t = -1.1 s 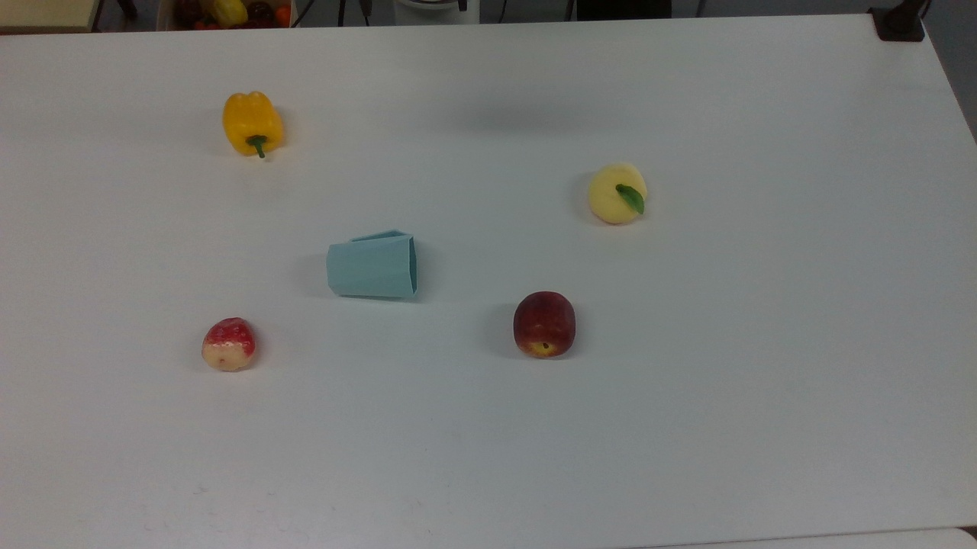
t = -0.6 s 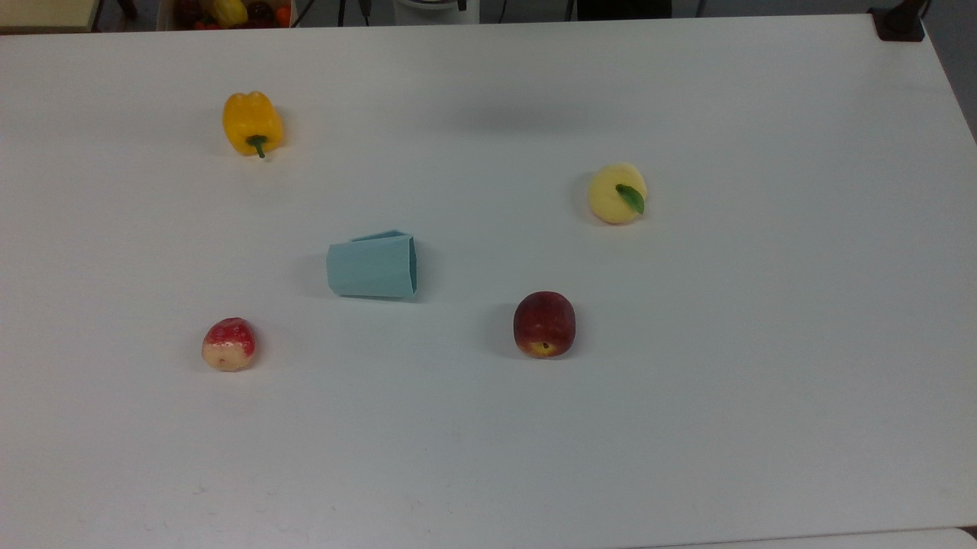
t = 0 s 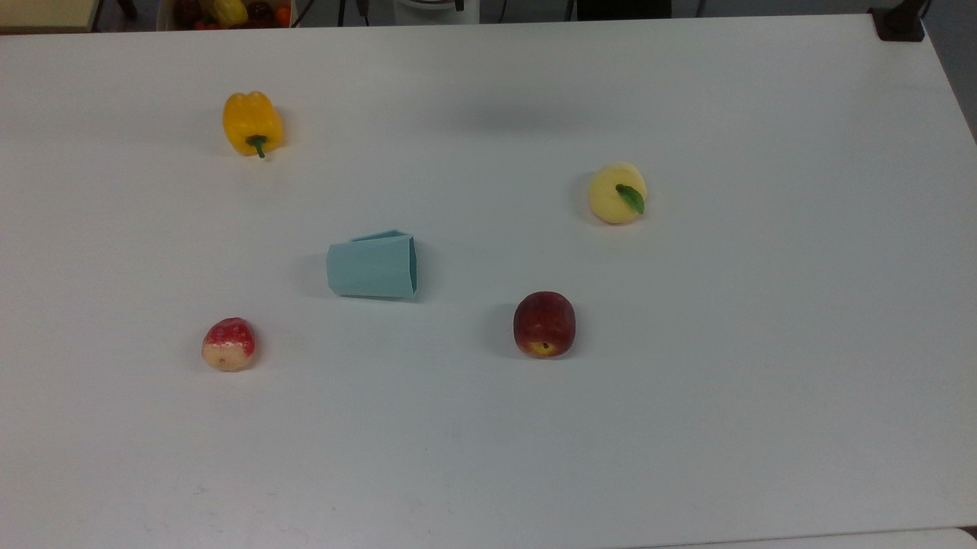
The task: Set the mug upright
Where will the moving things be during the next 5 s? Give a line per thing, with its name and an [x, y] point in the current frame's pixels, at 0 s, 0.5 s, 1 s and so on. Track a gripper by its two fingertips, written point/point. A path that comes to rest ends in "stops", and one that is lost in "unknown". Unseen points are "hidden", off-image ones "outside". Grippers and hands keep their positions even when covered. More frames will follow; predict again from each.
light blue mug: [372, 265] [372, 265] [372, 265] [372, 265] [372, 265] [372, 265] [372, 265] [372, 265] [372, 265] [363, 265] [359, 248]
robot gripper: outside outside outside outside outside [344, 98]/[435, 109] [353, 165]/[434, 190] [354, 222]/[425, 252] [350, 240]/[417, 264] [340, 244]/[389, 260] [341, 233]/[370, 243]

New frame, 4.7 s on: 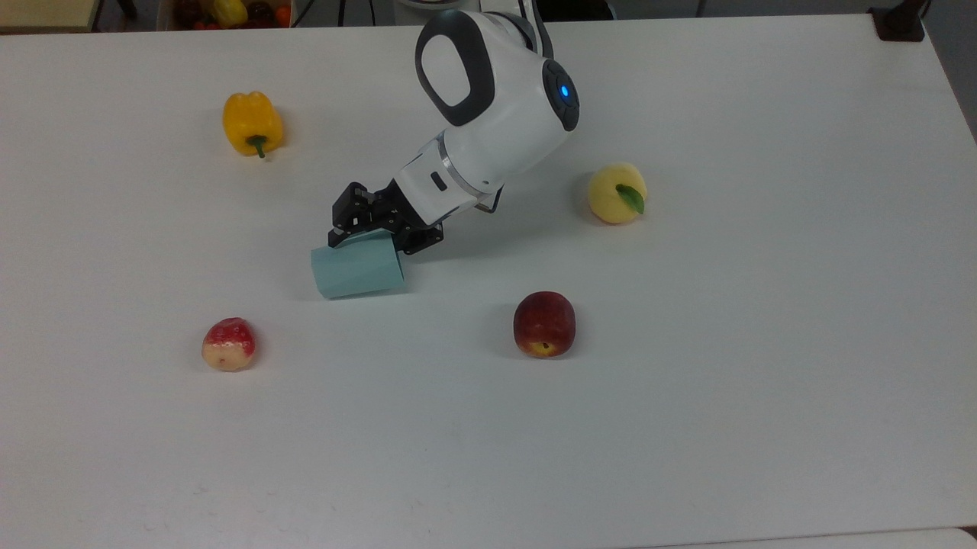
light blue mug: [357, 265] [360, 239] [370, 207] [441, 127] [444, 140] [446, 151] stops
robot gripper: [339, 246]/[377, 258] [341, 226]/[367, 235] [351, 202]/[364, 207] [428, 126]/[437, 121] [429, 137]/[439, 133] [419, 148]/[442, 142] [388, 143]/[455, 132] [408, 88]/[490, 78] outside outside outside

